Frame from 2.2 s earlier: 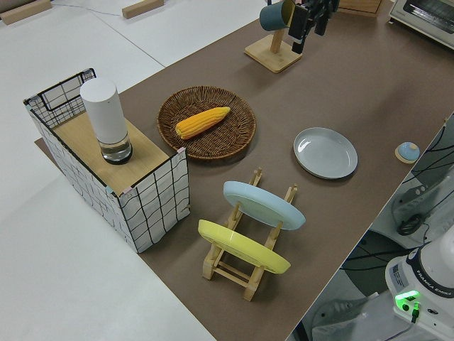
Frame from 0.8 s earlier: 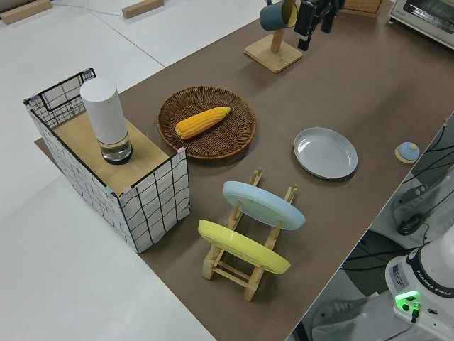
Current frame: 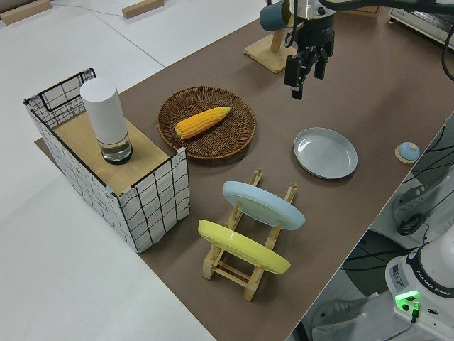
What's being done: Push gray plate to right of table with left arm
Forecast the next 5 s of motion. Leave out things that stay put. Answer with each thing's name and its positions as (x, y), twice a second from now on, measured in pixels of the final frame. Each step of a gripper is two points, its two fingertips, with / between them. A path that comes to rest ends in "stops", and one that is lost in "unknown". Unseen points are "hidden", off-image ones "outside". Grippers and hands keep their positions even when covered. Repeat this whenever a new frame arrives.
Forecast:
gray plate: (326, 153) (326, 153) (326, 153) (326, 153) (326, 153) (326, 153) (326, 153) (326, 153) (326, 151) (328, 150) (333, 143)
robot gripper: (297, 97)/(319, 77) (304, 121)/(324, 99) (311, 144)/(328, 121) (317, 164)/(331, 140) (316, 172)/(329, 148) (314, 180)/(328, 155) (314, 182)/(325, 163) (317, 177)/(320, 170) (319, 174)/(321, 171) (321, 172)/(323, 169) (327, 165)/(329, 162)

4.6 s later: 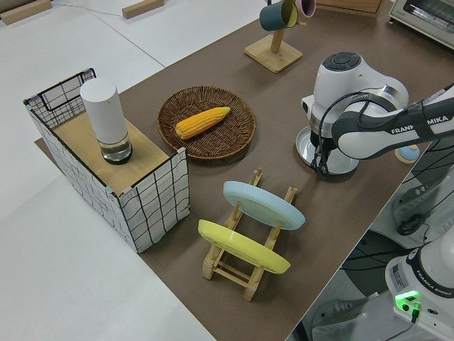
gray plate: (328, 149) (334, 141) (341, 133) (353, 122) (363, 113) (371, 108) (377, 101) (380, 93) (383, 85) stops
robot gripper: (321, 172)/(323, 168) (329, 164)/(331, 160) (337, 155)/(339, 151) (352, 144)/(354, 140) (364, 135)/(365, 132) (373, 129)/(374, 126) (379, 122)/(380, 119) (384, 114)/(385, 110) (388, 105)/(389, 102) (393, 109)/(391, 96) (395, 109)/(392, 88)

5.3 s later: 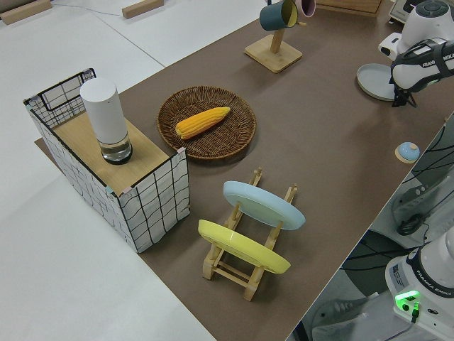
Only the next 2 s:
robot gripper: (396, 106)/(392, 83) (366, 102)/(369, 80) (337, 99)/(346, 77) (314, 84)/(329, 65) (292, 68)/(313, 51)

